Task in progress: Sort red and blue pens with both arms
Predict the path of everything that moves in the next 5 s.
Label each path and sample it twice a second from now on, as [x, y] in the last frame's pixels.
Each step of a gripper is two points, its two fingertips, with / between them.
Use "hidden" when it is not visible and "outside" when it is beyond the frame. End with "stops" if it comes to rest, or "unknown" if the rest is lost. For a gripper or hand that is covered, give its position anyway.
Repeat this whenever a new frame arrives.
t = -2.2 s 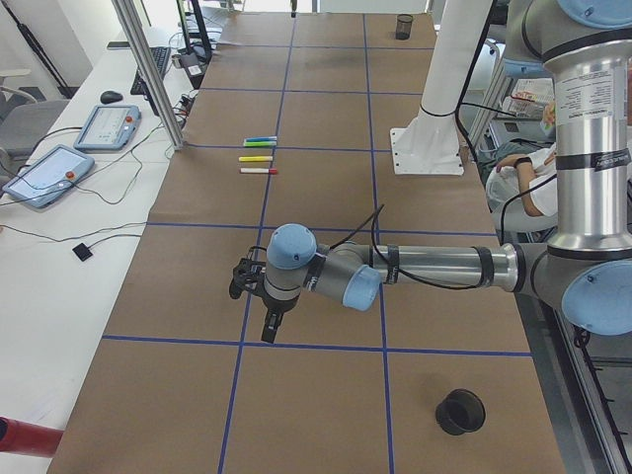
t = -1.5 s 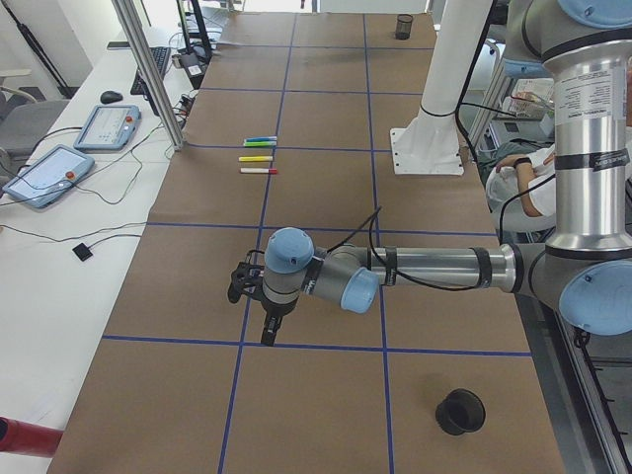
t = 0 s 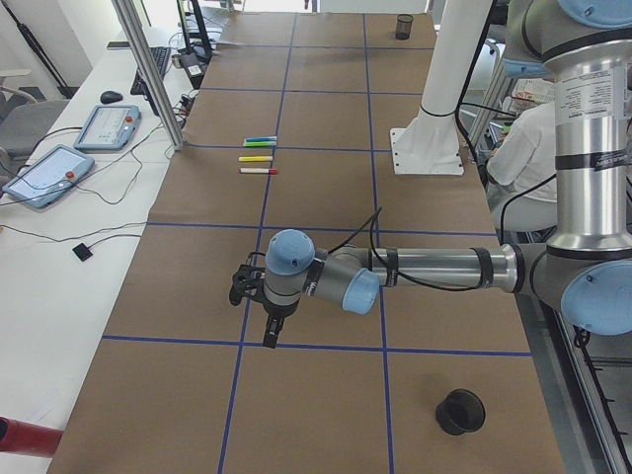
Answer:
robot's right gripper: [308, 12]/[309, 4] [308, 12]/[309, 4] [306, 14]/[306, 7] [306, 25]/[305, 19] [299, 49]/[299, 43] [298, 89]/[298, 80] [283, 110]/[284, 100] [270, 124]/[271, 114] [263, 133]/[265, 125] [265, 138]/[267, 130] [266, 141]/[268, 134]

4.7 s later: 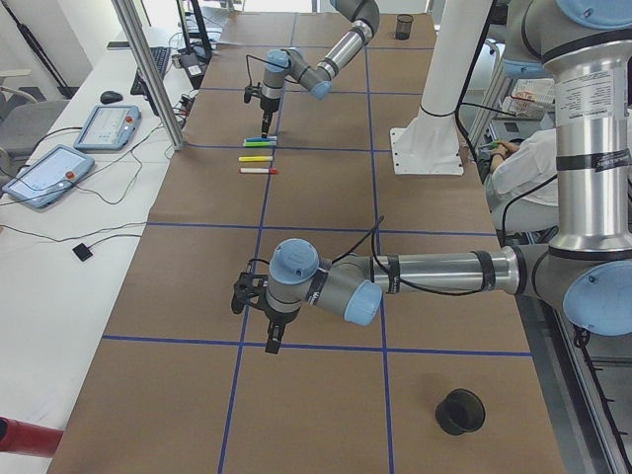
blue pen: [261, 139] [261, 139] [261, 139] [261, 139] [261, 137] [257, 127] [257, 112] [268, 85] [280, 56] [289, 33] hidden
robot's left gripper: [271, 346]/[279, 312] [271, 345]/[279, 311] [272, 346]/[280, 311] [273, 346]/[280, 312] [273, 346]/[281, 312] [270, 343]/[277, 309] [247, 317]/[255, 284] [233, 257]/[239, 229] [228, 211]/[231, 187] [225, 192]/[228, 170] [229, 182]/[233, 162]
robot's right gripper: [266, 139]/[268, 132] [267, 141]/[268, 134] [268, 142]/[268, 136] [268, 142]/[268, 137] [268, 141]/[268, 139] [263, 135]/[263, 133] [264, 117]/[264, 115] [275, 90]/[276, 88] [288, 63]/[289, 61] [300, 28]/[302, 26] [317, 2]/[319, 0]

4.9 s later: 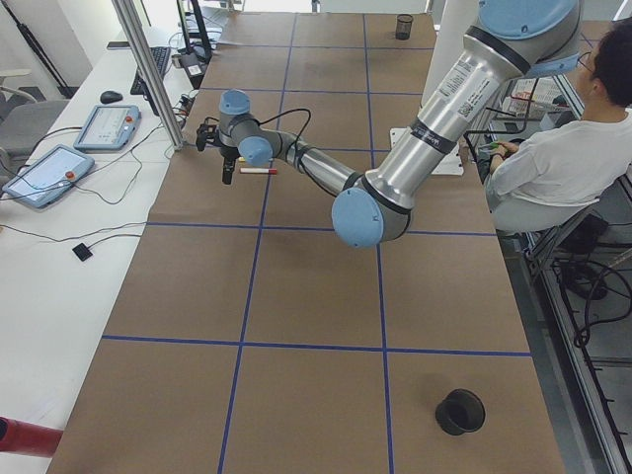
robot's left gripper: [227, 184]/[232, 163] [234, 168]/[239, 148] stops
robot's right gripper: [315, 4]/[316, 2] [331, 3]/[332, 1] outside outside outside [396, 1]/[397, 0] [400, 5]/[400, 4] [397, 8]/[397, 7] [396, 10]/[396, 9] stops

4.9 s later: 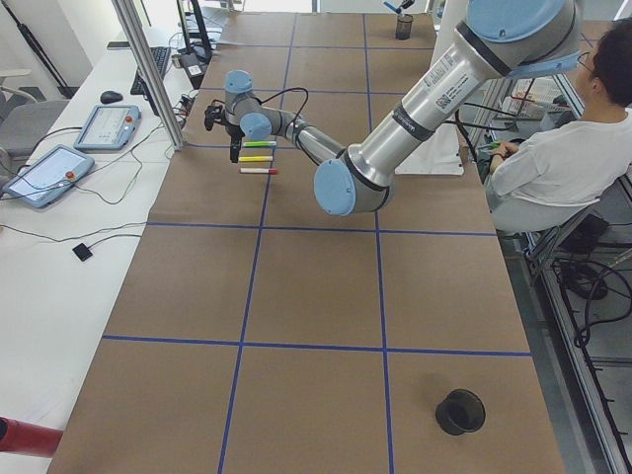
blue pen: [393, 8] [396, 9] [399, 12] [402, 21] [404, 26] stops
robot's left gripper: [235, 163]/[238, 145] [235, 163]/[238, 144] [234, 163]/[238, 144] [234, 163]/[238, 144] [235, 164]/[238, 145] [238, 166]/[240, 147] [248, 168]/[250, 150] [257, 170]/[259, 155] [259, 174]/[261, 160] [259, 175]/[261, 163] [259, 173]/[260, 167]
robot's right gripper: [399, 14]/[399, 13] [401, 14]/[401, 13] [404, 16]/[404, 15] [405, 17]/[405, 15] [397, 14]/[397, 12] [381, 9]/[381, 8] outside outside [304, 2]/outside [287, 4]/outside [280, 5]/outside

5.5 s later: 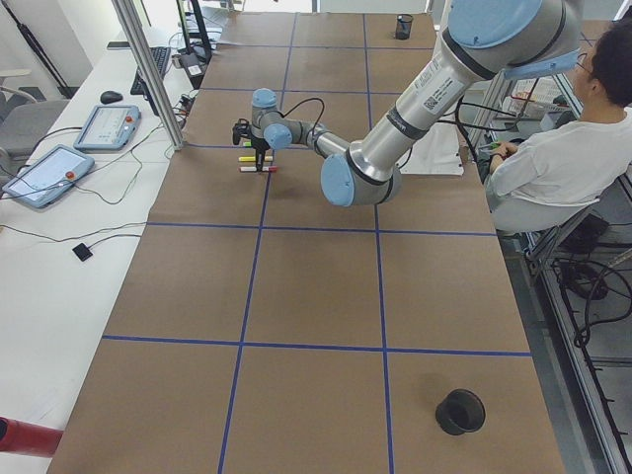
white pen with red cap: [258, 169] [253, 164] [248, 159] [243, 154] [244, 175] [245, 197] [281, 259] [326, 330] [371, 385] [414, 404] [442, 415]
robot's left gripper: [259, 172]/[260, 168] [259, 173]/[260, 169] [259, 171]/[260, 168] [245, 158]/[245, 155] [244, 163]/[244, 159] [253, 197]/[252, 192] [267, 266]/[265, 259] [309, 348]/[308, 341] [384, 395]/[381, 387] [429, 422]/[426, 414] [443, 412]/[440, 404]
robot's right gripper: [277, 4]/outside [277, 5]/outside [277, 6]/outside [274, 6]/outside [273, 10]/[275, 3] [274, 16]/[277, 8] [285, 14]/[286, 5] stops

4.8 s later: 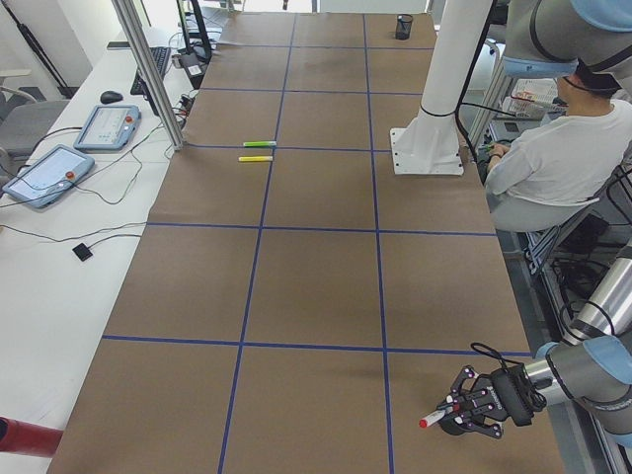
white pen with red cap: [439, 415] [446, 415] [453, 416] [459, 417] [467, 411] [465, 413] [460, 414] stops
robot's left gripper: [441, 418]/[437, 410] [447, 413]/[445, 405] [456, 416]/[453, 408] [461, 418]/[458, 411] [471, 413]/[468, 405] [468, 415]/[465, 407] [462, 416]/[459, 409] [460, 415]/[457, 407] [457, 418]/[453, 405] [467, 432]/[453, 389] [424, 428]/[414, 385]

